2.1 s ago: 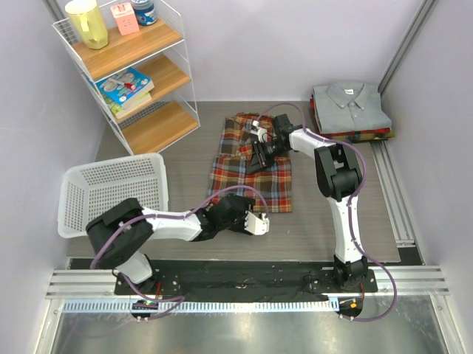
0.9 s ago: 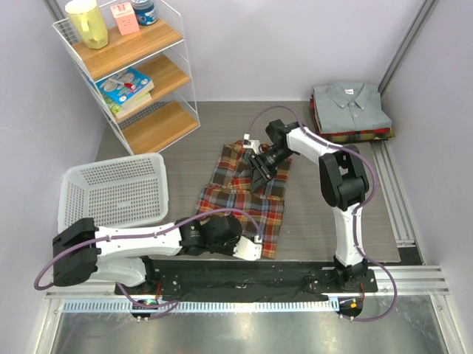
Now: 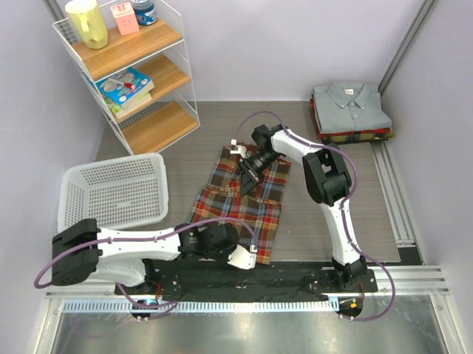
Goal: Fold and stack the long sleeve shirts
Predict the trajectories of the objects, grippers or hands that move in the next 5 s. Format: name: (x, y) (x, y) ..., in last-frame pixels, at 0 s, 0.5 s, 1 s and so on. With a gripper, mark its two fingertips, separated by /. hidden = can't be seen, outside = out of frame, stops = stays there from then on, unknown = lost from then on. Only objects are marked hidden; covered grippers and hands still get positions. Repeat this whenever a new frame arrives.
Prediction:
red and brown plaid shirt: (239, 204) (239, 204) (243, 205) (243, 211) (243, 213) (243, 212) (243, 204) (245, 212) (241, 229) (240, 239) (241, 239)
robot's left gripper: (224, 245)/(223, 246) (223, 246)/(223, 246) (234, 235)/(234, 235) (237, 221)/(237, 222) (243, 209)/(243, 210) (244, 205)/(244, 205) (246, 191)/(246, 192) (249, 208)/(249, 209) (242, 211)/(242, 224) (245, 207)/(242, 223) (245, 219)/(245, 219)
robot's right gripper: (240, 196)/(241, 196) (237, 199)/(237, 199) (239, 215)/(239, 215) (238, 238)/(238, 238) (232, 220)/(234, 219) (248, 168)/(250, 167) (252, 176)/(253, 175) (253, 194)/(254, 194) (250, 194)/(251, 193) (254, 187)/(256, 186) (254, 201)/(256, 200)

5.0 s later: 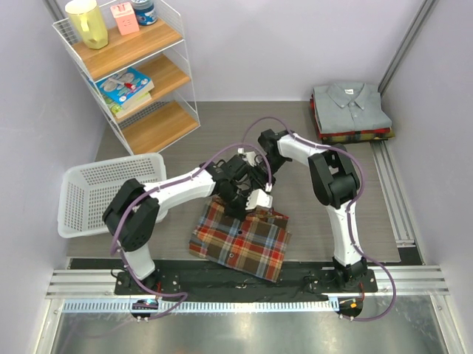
red and brown plaid shirt: (241, 239) (242, 231) (242, 225) (241, 219) (240, 217) (240, 217) (243, 204) (245, 196) (245, 195) (248, 192) (250, 187)
robot's left gripper: (244, 219)/(244, 220) (247, 205)/(247, 206) (246, 199)/(246, 199) (247, 193)/(247, 193) (229, 161)/(233, 173) (221, 173)/(225, 184) (218, 174)/(218, 174) (212, 165)/(218, 167) (220, 172)/(231, 179) (228, 207)/(238, 201) (232, 200)/(241, 198)
robot's right gripper: (254, 201)/(256, 200) (254, 202)/(255, 201) (254, 202)/(255, 201) (254, 202)/(255, 201) (276, 164)/(285, 160) (276, 204)/(284, 200) (279, 190)/(279, 190) (276, 172)/(284, 169) (258, 171)/(271, 165) (256, 207)/(266, 214) (260, 198)/(269, 200)

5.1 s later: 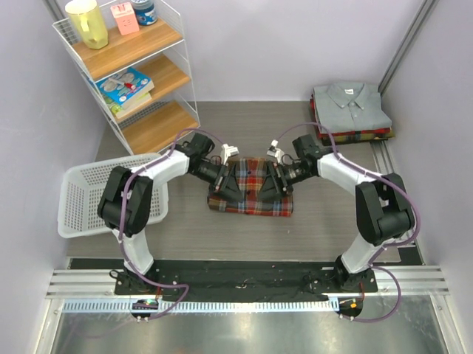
red and brown plaid shirt: (251, 187) (251, 187) (257, 190) (264, 193) (267, 193) (269, 192) (269, 192) (269, 192) (255, 183) (223, 127) (237, 176)
robot's left gripper: (234, 202)/(243, 201) (226, 211)/(233, 203) (240, 174)/(249, 172) (236, 181)/(245, 174) (221, 187)/(233, 183) (226, 181)/(235, 178) (240, 184)/(246, 180) (247, 182)/(251, 179) (241, 173)/(241, 173) (234, 129)/(235, 130) (256, 197)/(258, 210)
robot's right gripper: (257, 200)/(266, 202) (267, 205)/(273, 214) (266, 163)/(273, 169) (262, 163)/(271, 168) (250, 160)/(261, 157) (272, 181)/(283, 174) (276, 190)/(286, 184) (275, 190)/(286, 184) (289, 178)/(302, 174) (298, 183)/(313, 180) (307, 185)/(321, 186)

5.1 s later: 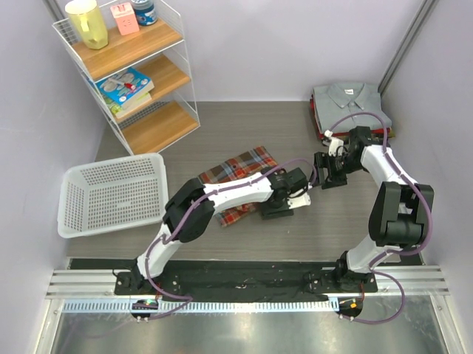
red and brown plaid shirt: (240, 186) (245, 189) (254, 194) (251, 194) (248, 195) (256, 202) (262, 208) stops
robot's left gripper: (262, 201)/(265, 216) (230, 169)/(234, 177) (238, 218)/(239, 224) (244, 193)/(249, 204) (219, 189)/(228, 193) (222, 187)/(226, 187) (229, 204)/(237, 204) (223, 185)/(231, 185) (223, 189)/(232, 190) (225, 192)/(232, 192) (229, 188)/(229, 188)
robot's right gripper: (307, 187)/(321, 187) (304, 189)/(317, 190) (302, 193)/(313, 196) (286, 178)/(291, 179) (242, 160)/(245, 156) (286, 160)/(292, 158) (301, 186)/(305, 186) (303, 191)/(308, 192) (299, 199)/(306, 201) (297, 199)/(301, 200) (304, 194)/(304, 194)

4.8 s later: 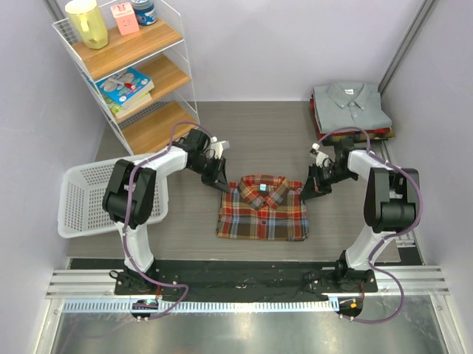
red and brown plaid shirt: (263, 209) (264, 207) (264, 208) (264, 208) (261, 197) (259, 191) (259, 191) (258, 189) stops
robot's left gripper: (229, 191)/(230, 191) (229, 188)/(229, 188) (224, 190)/(230, 190) (220, 202)/(227, 202) (222, 189)/(223, 189) (213, 189)/(219, 186) (222, 191)/(225, 190) (224, 182)/(228, 181) (242, 167)/(250, 181) (278, 212)/(277, 225) (283, 213)/(283, 214)
robot's right gripper: (300, 198)/(300, 198) (305, 196)/(307, 196) (309, 196)/(313, 196) (304, 208)/(308, 209) (298, 197)/(298, 198) (302, 190)/(306, 191) (294, 189)/(296, 190) (283, 183)/(287, 184) (305, 172)/(318, 178) (308, 189)/(317, 203) (305, 195)/(312, 212)

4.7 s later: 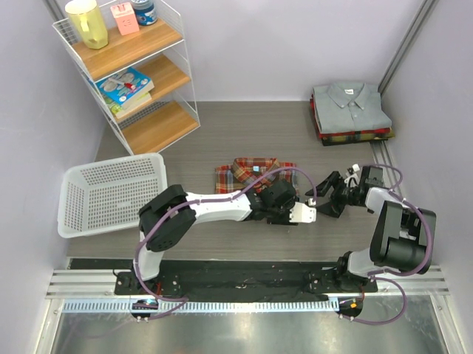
red and brown plaid shirt: (257, 189) (256, 187) (256, 186) (256, 185) (275, 156) (296, 120) (312, 107) (321, 93) (324, 88) (336, 87) (346, 93)
robot's left gripper: (283, 209)/(283, 219) (285, 206)/(285, 207) (283, 207)/(283, 208) (283, 205)/(283, 205) (255, 181)/(263, 203) (228, 195)/(238, 215) (222, 199)/(234, 218) stops
robot's right gripper: (307, 194)/(315, 208) (299, 193)/(305, 210) (286, 182)/(290, 198) (282, 174)/(283, 181) (289, 140)/(289, 140) (310, 93)/(311, 93) (321, 84)/(322, 84) (327, 69)/(328, 69) (327, 64)/(328, 64) (350, 62)/(351, 62) (366, 70)/(367, 70)

